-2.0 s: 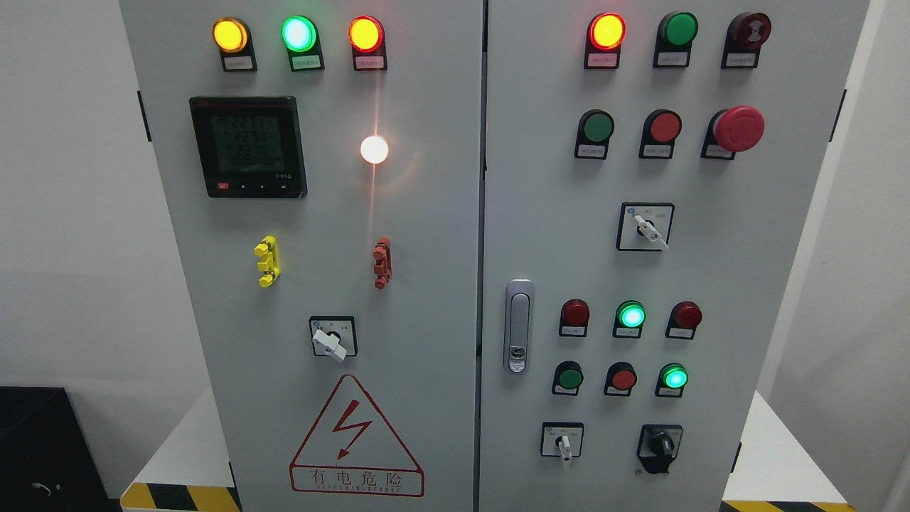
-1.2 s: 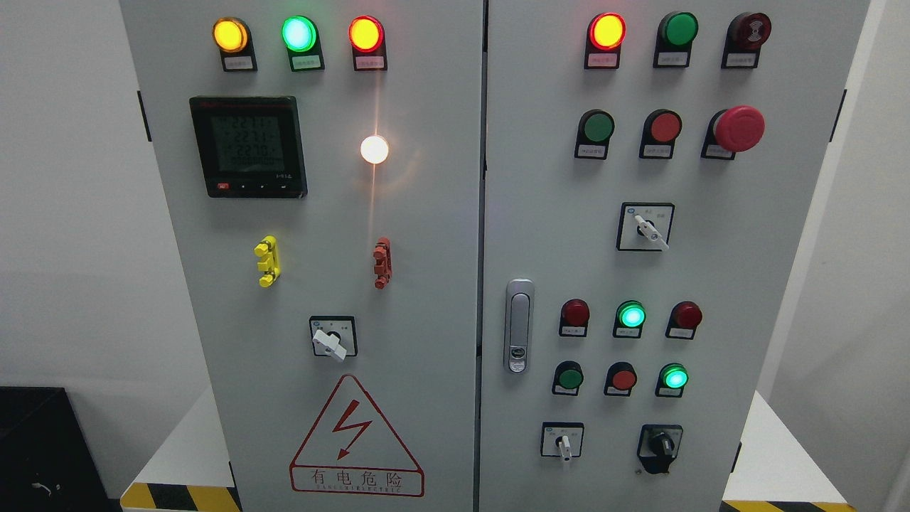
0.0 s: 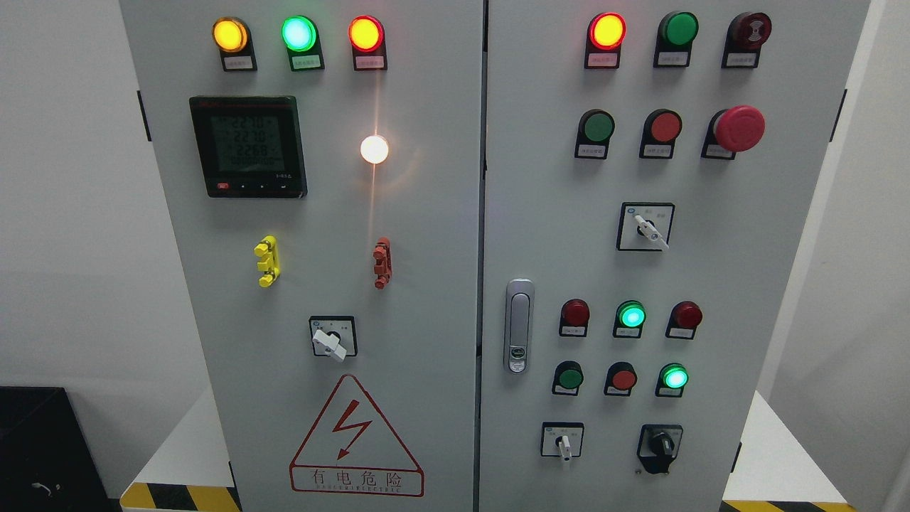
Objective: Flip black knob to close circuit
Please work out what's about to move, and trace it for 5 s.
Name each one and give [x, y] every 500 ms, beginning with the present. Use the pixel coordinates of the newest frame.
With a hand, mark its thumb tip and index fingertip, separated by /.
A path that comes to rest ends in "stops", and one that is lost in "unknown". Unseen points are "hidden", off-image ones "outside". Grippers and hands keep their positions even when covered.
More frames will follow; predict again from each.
robot hand: outside outside outside outside outside outside outside [627, 511]/[687, 505] [629, 502]/[687, 502] [636, 492]/[692, 495] [642, 481]/[698, 488]

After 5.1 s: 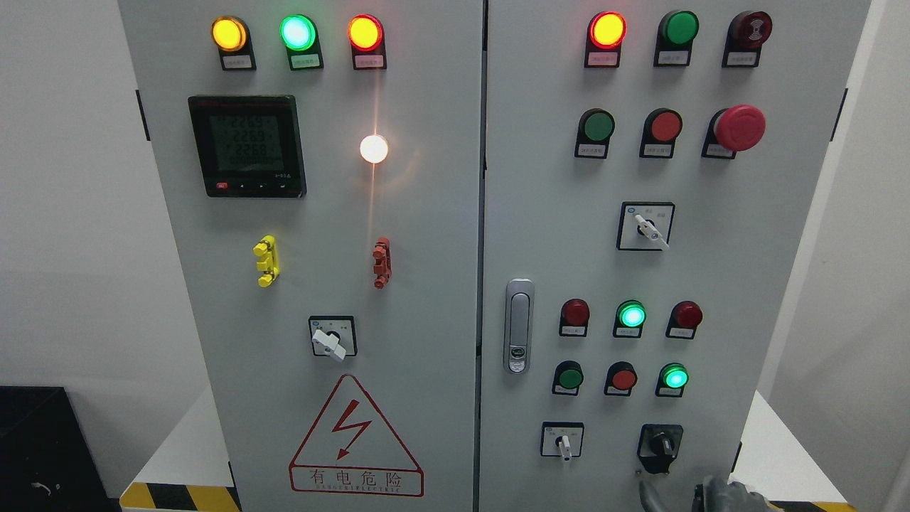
robot hand: [643, 478]/[700, 486] [644, 469]/[701, 475] [646, 463]/[702, 467] [646, 458]/[702, 462] [646, 456]/[704, 460] [647, 455]/[705, 459] [650, 457]/[709, 460] [657, 461]/[716, 460] [665, 465]/[723, 461] [665, 464]/[724, 460] [659, 459]/[719, 457]

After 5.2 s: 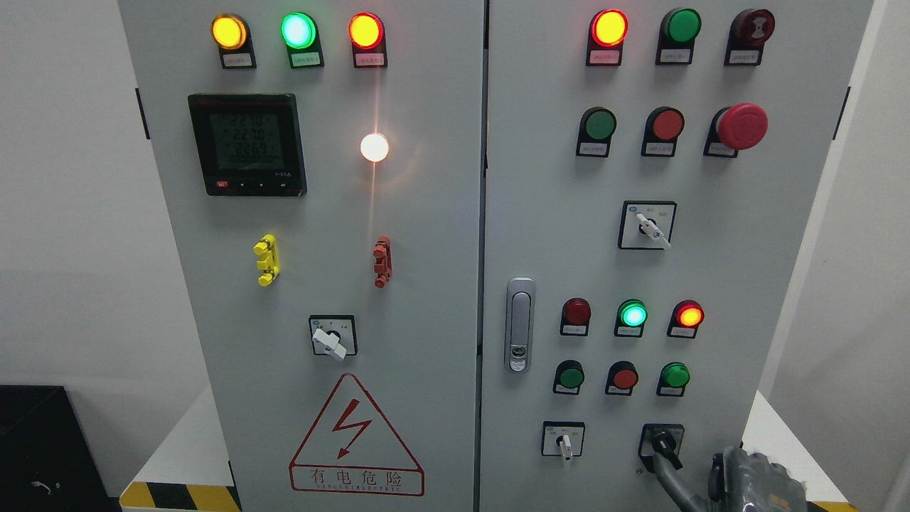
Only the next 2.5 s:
robot hand: [657, 457]/[717, 457] [651, 455]/[710, 457] [646, 454]/[702, 456] [641, 454]/[697, 455] outside outside

